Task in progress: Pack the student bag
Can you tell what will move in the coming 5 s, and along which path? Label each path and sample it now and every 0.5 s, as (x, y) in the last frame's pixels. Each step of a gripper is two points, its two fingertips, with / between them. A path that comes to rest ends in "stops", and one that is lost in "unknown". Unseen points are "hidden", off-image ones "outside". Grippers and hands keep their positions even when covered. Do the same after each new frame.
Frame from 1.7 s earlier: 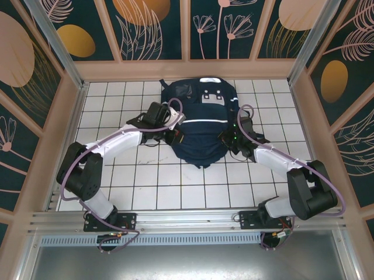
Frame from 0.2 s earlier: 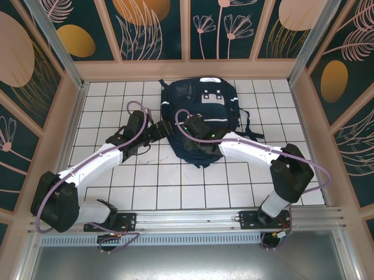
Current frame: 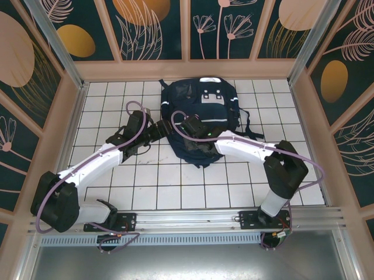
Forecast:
navy backpack with white stripe: (200, 120) (200, 119) (199, 118) (199, 118) (199, 118) (200, 117) (200, 117) (199, 118) (194, 116) (187, 114) (182, 120)
left gripper: (170, 125)/(171, 128) (171, 125)/(173, 128) (174, 125)/(175, 128) (177, 126)/(178, 128) (177, 128)/(176, 130) (177, 127)/(177, 129) (178, 126)/(177, 129) (174, 126)/(174, 128) (169, 124)/(168, 126) (166, 122)/(166, 125) (160, 129)/(159, 131)
right gripper: (186, 147)/(186, 143) (186, 142)/(186, 139) (185, 138)/(185, 135) (187, 137)/(187, 134) (188, 137)/(188, 134) (188, 137)/(188, 134) (188, 140)/(188, 136) (202, 141)/(202, 138) (218, 133)/(218, 130) (219, 120)/(218, 117) (206, 132)/(205, 129)

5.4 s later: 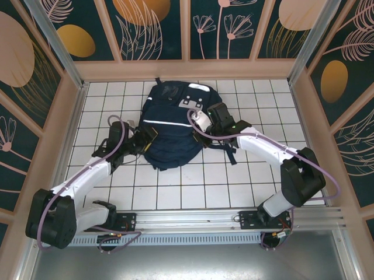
navy backpack with white stripe: (178, 124) (178, 124) (178, 124) (178, 124) (179, 123) (181, 122) (182, 122) (185, 120) (190, 121) stops
left gripper: (155, 134)/(154, 136) (163, 131)/(162, 134) (164, 132)/(162, 135) (161, 134)/(160, 137) (161, 135)/(161, 138) (163, 136)/(162, 138) (165, 133)/(164, 136) (160, 122)/(161, 126) (131, 120)/(143, 120) (83, 148)/(111, 130) (91, 137)/(122, 128)
right gripper: (197, 141)/(195, 138) (195, 142)/(192, 139) (195, 142)/(192, 139) (195, 143)/(193, 140) (197, 143)/(194, 140) (201, 139)/(199, 136) (207, 131)/(206, 128) (216, 121)/(215, 114) (232, 118)/(242, 112) (259, 127)/(290, 142) (253, 127)/(285, 134)

